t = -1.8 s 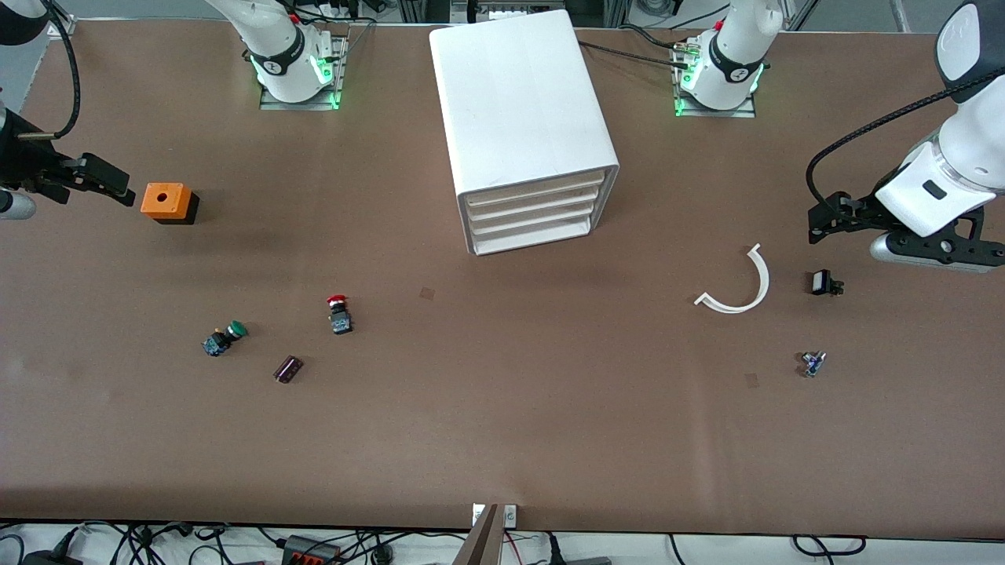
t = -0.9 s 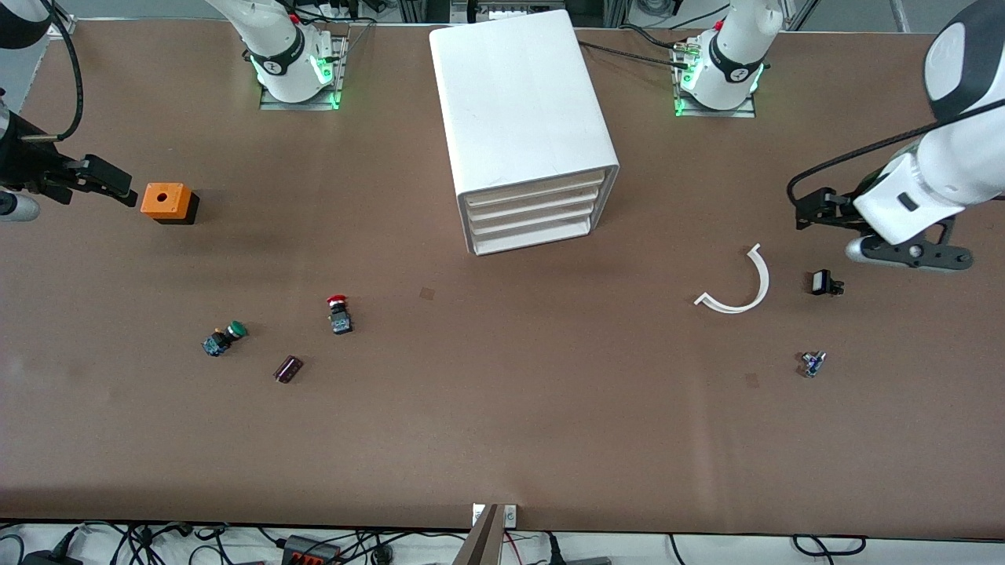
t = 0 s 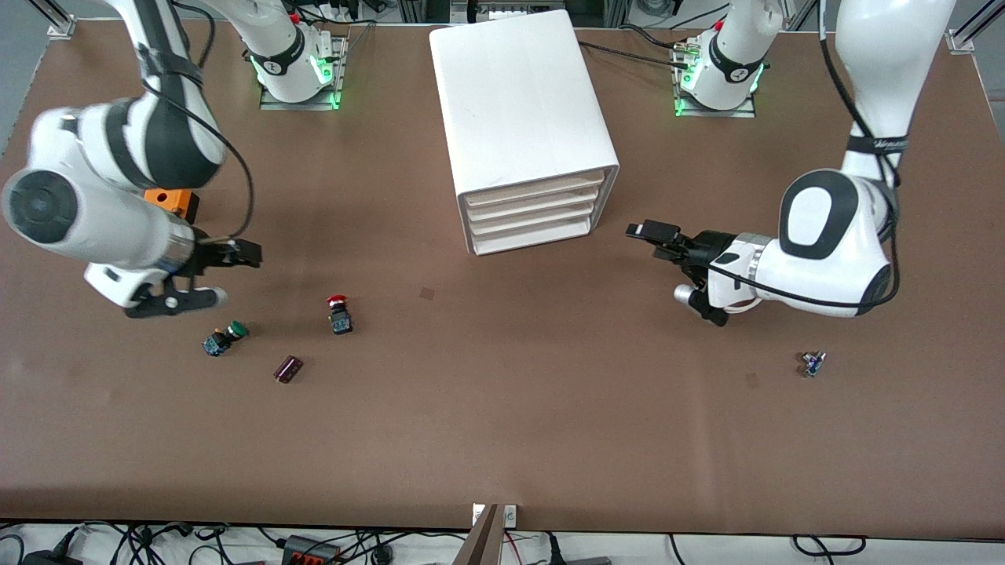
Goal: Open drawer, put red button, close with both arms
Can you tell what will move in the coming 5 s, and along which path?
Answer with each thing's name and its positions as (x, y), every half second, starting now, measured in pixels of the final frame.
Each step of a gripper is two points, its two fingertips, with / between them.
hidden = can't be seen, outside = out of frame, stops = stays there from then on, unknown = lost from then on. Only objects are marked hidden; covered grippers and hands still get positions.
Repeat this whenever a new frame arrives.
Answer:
white drawer: (526, 144) (526, 144) (526, 144) (526, 145) (532, 182) (537, 210) stops
robot's left gripper: (629, 230)/(655, 250) (598, 223)/(607, 248) (566, 200)/(569, 223) (556, 198)/(556, 205) (560, 221)/(560, 225) (567, 264)/(570, 272) (583, 289)/(604, 295) (655, 311)/(697, 318) (731, 322)/(783, 327) (770, 326)/(824, 330) (759, 319)/(811, 323)
robot's right gripper: (199, 268)/(251, 261) (270, 304)/(316, 291) (303, 316)/(344, 303) (315, 319)/(355, 305) (319, 326)/(358, 311) (325, 324)/(354, 313) (331, 339)/(349, 332) (373, 340)/(392, 329) (450, 293)/(471, 284) (498, 273)/(518, 264) (515, 267)/(534, 258)

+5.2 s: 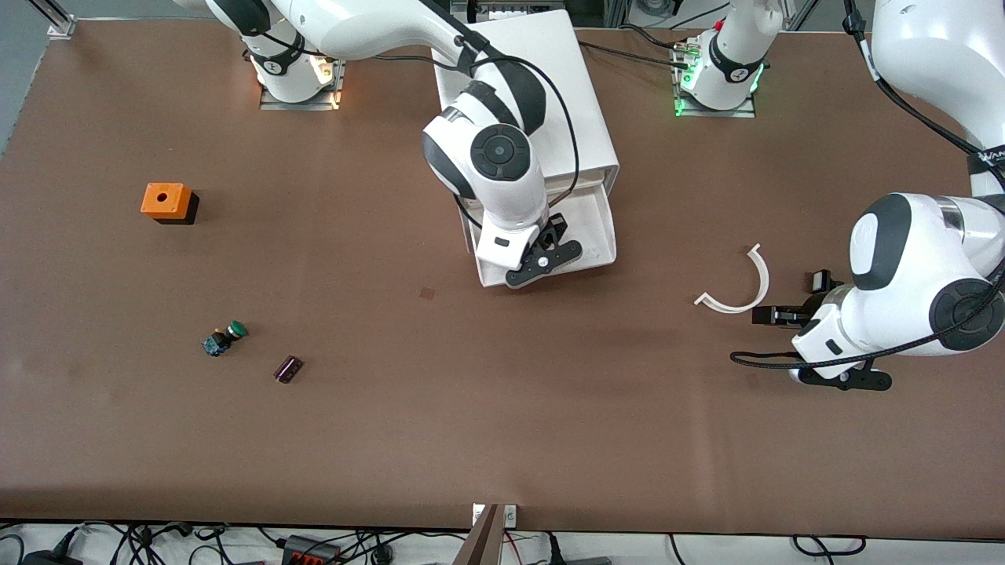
white drawer: (537, 213) (537, 213) (537, 213) (537, 213) (537, 213) (537, 213) (537, 213) (533, 190) (529, 163) (526, 148) (526, 144)
robot's left gripper: (758, 318)/(809, 322) (762, 318)/(814, 321) (775, 313)/(828, 316) (770, 312)/(822, 315) (719, 335)/(769, 330) (601, 326)/(646, 317) (548, 298)/(592, 294) (512, 266)/(556, 268) (502, 237)/(545, 239) (498, 224)/(541, 224) (507, 223)/(550, 222)
robot's right gripper: (521, 262)/(540, 253) (525, 258)/(543, 249) (531, 252)/(549, 243) (499, 276)/(545, 257) (339, 318)/(393, 312) (208, 309)/(266, 303) (119, 292)/(179, 296) (30, 243)/(93, 249) (53, 239)/(114, 242) (67, 213)/(127, 216) (73, 209)/(133, 211)

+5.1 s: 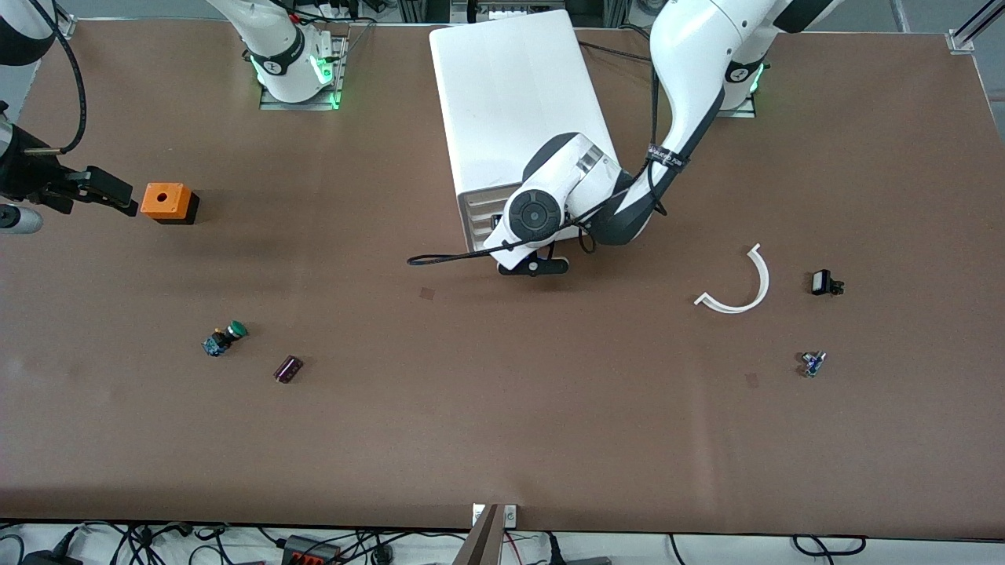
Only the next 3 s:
robot's left gripper: (507, 222)/(549, 221) (512, 231)/(555, 228) (633, 309)/(681, 302) (748, 306)/(807, 314) (809, 242)/(869, 253) (813, 224)/(875, 233) (815, 217)/(877, 226)

